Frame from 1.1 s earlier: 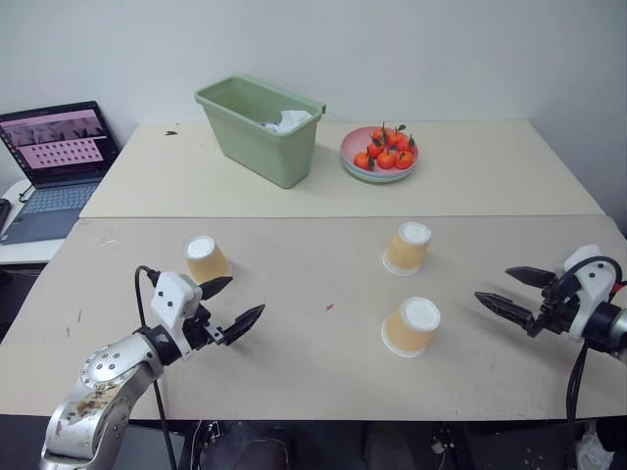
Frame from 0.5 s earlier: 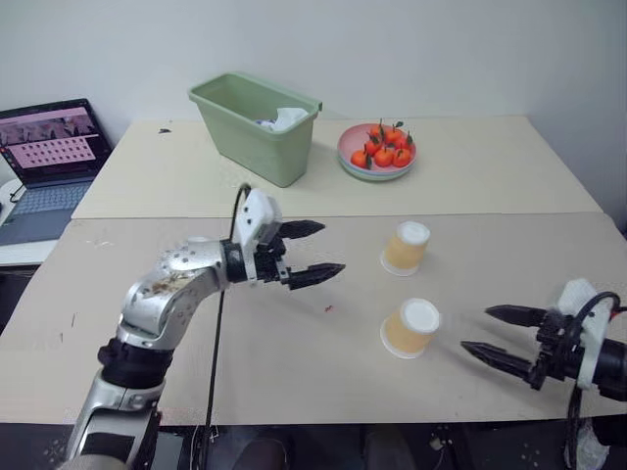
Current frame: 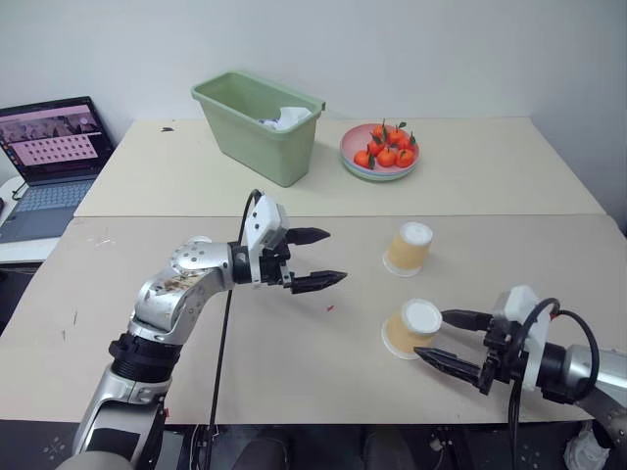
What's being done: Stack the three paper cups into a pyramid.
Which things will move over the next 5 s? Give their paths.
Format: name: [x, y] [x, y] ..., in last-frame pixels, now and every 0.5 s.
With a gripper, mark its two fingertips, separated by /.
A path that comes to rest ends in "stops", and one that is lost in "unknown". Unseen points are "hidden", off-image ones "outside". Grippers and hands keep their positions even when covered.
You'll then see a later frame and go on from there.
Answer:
tan paper cup: [410, 327] [409, 321] [344, 287] [318, 280] [301, 273] [298, 272] [298, 272] [297, 272] [294, 272] stops
tan paper cup: [407, 249] [407, 249] [399, 248] hidden hidden [389, 245] [389, 244] [387, 244] [380, 243] [356, 250] [330, 266]
tan paper cup: [204, 262] [204, 262] [197, 264] [193, 265] [187, 267] hidden hidden [185, 267] [181, 269] stops
left gripper: [331, 234]/[348, 274] [311, 229]/[334, 264] [240, 266]/[273, 291] [234, 264]/[268, 287] [244, 257]/[276, 283] [269, 245]/[298, 276] [295, 238]/[319, 273] [305, 234]/[327, 270] [282, 223]/[311, 256] [241, 224]/[278, 249] [219, 230]/[259, 250]
right gripper: [439, 313]/[412, 349] [419, 293]/[396, 321] [349, 257]/[334, 291] [335, 254]/[322, 285] [333, 252]/[321, 280] [366, 243]/[350, 269] [400, 230]/[379, 254] [414, 221]/[390, 245] [392, 217]/[369, 240] [359, 223]/[343, 248] [328, 239]/[318, 271]

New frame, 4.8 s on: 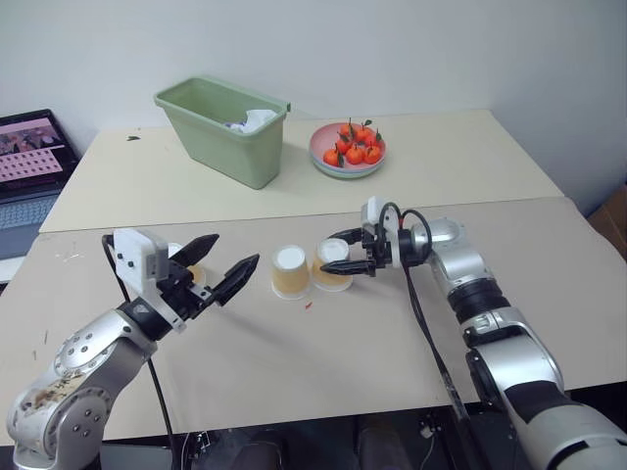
tan paper cup: [179, 269] [179, 269] [179, 269] [180, 269] [183, 268] [186, 266] [191, 263] [237, 231] [292, 212] [309, 235] [309, 234]
left gripper: [219, 235]/[260, 255] [218, 222]/[259, 242] [187, 232]/[228, 243] [133, 244]/[177, 242] [124, 256]/[170, 252] [146, 252]/[188, 253] [170, 237]/[202, 239] [233, 196]/[257, 205] [304, 173]/[321, 193] [326, 202]/[340, 224] [325, 198]/[340, 222]
right gripper: [327, 238]/[319, 268] [328, 240]/[315, 276] [378, 235]/[367, 266] [372, 230]/[366, 262] [354, 220]/[348, 255] [361, 204]/[353, 238] [372, 197]/[360, 231] [377, 197]/[364, 231] [382, 212]/[368, 245] [388, 241]/[374, 274] [387, 244]/[373, 277]

